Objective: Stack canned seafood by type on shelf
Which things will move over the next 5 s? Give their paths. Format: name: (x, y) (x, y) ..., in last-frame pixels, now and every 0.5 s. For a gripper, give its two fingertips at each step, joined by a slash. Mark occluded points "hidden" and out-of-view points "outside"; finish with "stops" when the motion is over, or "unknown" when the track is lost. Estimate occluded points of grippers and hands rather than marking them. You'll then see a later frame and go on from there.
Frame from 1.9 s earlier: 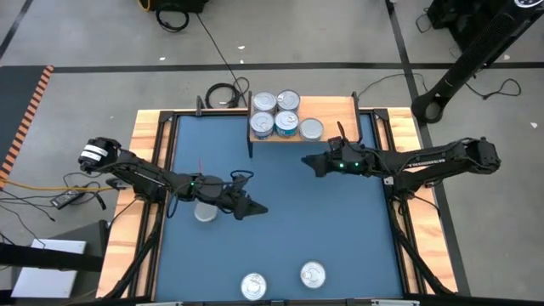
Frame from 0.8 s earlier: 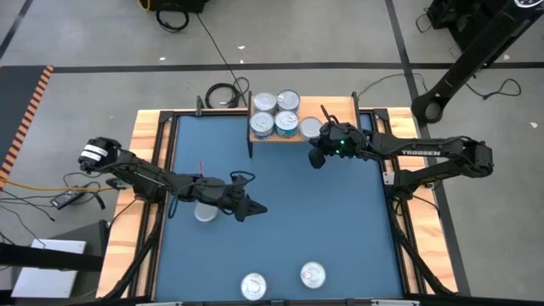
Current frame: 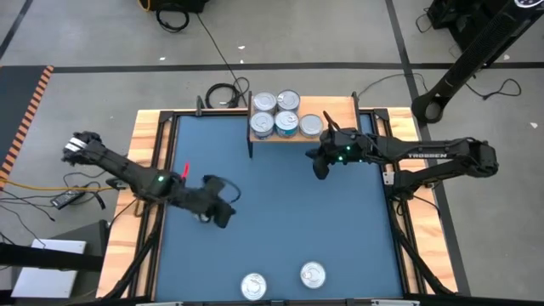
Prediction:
short silver can: (206, 211) (206, 211) (206, 211) (206, 211) (220, 208) (249, 205) (286, 206) (301, 207) stops
robot's left gripper: (237, 212)/(237, 213) (204, 218)/(204, 218) (184, 210)/(184, 210) (189, 209)/(189, 209) (207, 210)/(207, 210) (233, 200)/(233, 200) (277, 202)/(277, 202) (280, 210)/(280, 210) (287, 209)/(287, 209) (296, 206)/(296, 206) (292, 204)/(292, 204)
robot's right gripper: (305, 154)/(306, 153) (307, 168)/(307, 168) (313, 173)/(313, 173) (313, 177)/(313, 177) (314, 181)/(314, 181) (314, 182)/(314, 182) (320, 174)/(320, 174) (335, 171)/(335, 171) (327, 188)/(327, 188) stops

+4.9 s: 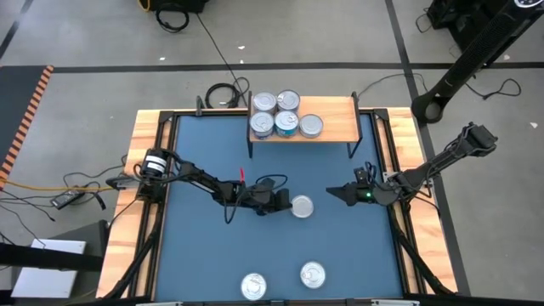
short silver can: (302, 207) (302, 207) (302, 207) (302, 207) (300, 205) (300, 205) (300, 205) (299, 205) (299, 203) (299, 193) (304, 166)
robot's left gripper: (292, 205)/(292, 205) (292, 204)/(292, 204) (291, 204)/(291, 204) (289, 204)/(289, 204) (287, 204)/(287, 204) (287, 204)/(287, 204) (287, 204)/(287, 204) (287, 204)/(287, 204) (288, 204)/(288, 204) (285, 200)/(285, 200) (281, 190)/(281, 190)
robot's right gripper: (326, 190)/(326, 190) (326, 190)/(326, 190) (326, 190)/(326, 190) (326, 190)/(326, 190) (326, 195)/(326, 195) (323, 205)/(325, 202) (311, 202)/(318, 201) (301, 206)/(309, 205) (303, 206)/(305, 205) (302, 202)/(305, 201) (307, 172)/(308, 173)

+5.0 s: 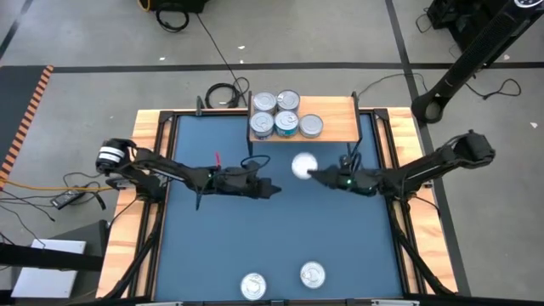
short silver can: (304, 166) (307, 148) (310, 131) (313, 116) stops
robot's right gripper: (307, 172)/(308, 173) (316, 135)/(316, 138) (316, 125)/(317, 129) (315, 121)/(316, 125) (310, 122)/(311, 126) (313, 120)/(314, 125) (312, 121)/(315, 130) (310, 124)/(312, 133) stops

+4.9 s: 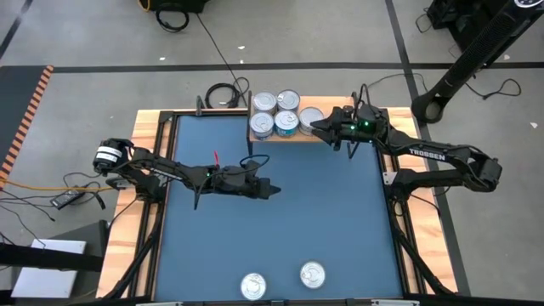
teal pull-tab can: (313, 275) (313, 275) (313, 275) (313, 275) (313, 275) (313, 275) (307, 268) (290, 235) (284, 215) stops
robot's left gripper: (280, 189)/(281, 189) (280, 191)/(280, 191) (279, 191)/(279, 191) (268, 213)/(268, 213) (258, 247)/(258, 247) (255, 253)/(255, 253) (256, 252)/(256, 252) (258, 248)/(258, 248) (266, 225)/(266, 225) (268, 212)/(268, 212) (258, 202)/(258, 202)
robot's right gripper: (310, 124)/(311, 132) (310, 151)/(312, 152) (313, 140)/(313, 140) (324, 197)/(324, 197) (327, 243)/(327, 243) (321, 278)/(321, 278) (316, 268)/(316, 268) (296, 231)/(296, 231) (289, 202)/(289, 202) (293, 197)/(293, 197) (291, 212)/(291, 212)

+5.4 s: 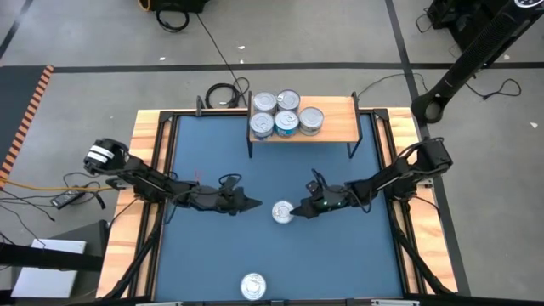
robot's left gripper: (261, 203)/(261, 203) (275, 214)/(275, 214) (277, 213)/(277, 213) (274, 213)/(274, 213) (270, 216)/(270, 216) stops
robot's right gripper: (290, 213)/(290, 213) (290, 210)/(290, 210) (292, 209)/(292, 209) (292, 210)/(292, 210) (292, 212)/(292, 212) (294, 216)/(296, 213) (293, 209)/(299, 206) (285, 212)/(292, 210) (285, 212)/(292, 210) (285, 215)/(292, 212) (280, 215)/(288, 213)

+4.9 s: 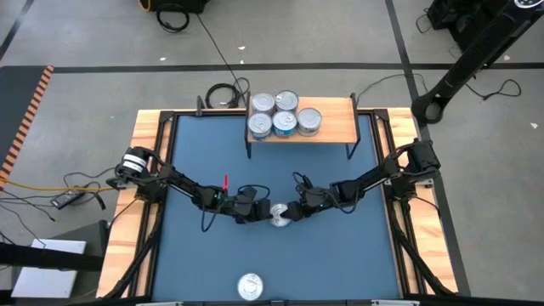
short silver can: (309, 126) (309, 126) (309, 126) (309, 126) (309, 126) (309, 126) (309, 123) (309, 119) (309, 115) stops
short silver can: (309, 120) (309, 120) (309, 120) (309, 120) (309, 120) (309, 120) (309, 117) (309, 113) (309, 110) stops
teal pull-tab can: (280, 215) (279, 216) (278, 214) (275, 197) (298, 160) (310, 149) (312, 143) (312, 138) (311, 134) (309, 131) (306, 128)
robot's left gripper: (269, 217)/(269, 217) (269, 217)/(269, 217) (271, 216)/(271, 216) (268, 201)/(268, 201) (267, 196)/(267, 196) stops
robot's right gripper: (279, 218)/(288, 215) (281, 212)/(284, 211) (281, 215)/(284, 214) (280, 193)/(281, 193) (309, 153)/(312, 154) (320, 146)/(321, 149) (319, 145)/(320, 149) (319, 139)/(321, 143) (317, 133)/(319, 137) (317, 131)/(318, 135) (308, 125)/(312, 135)

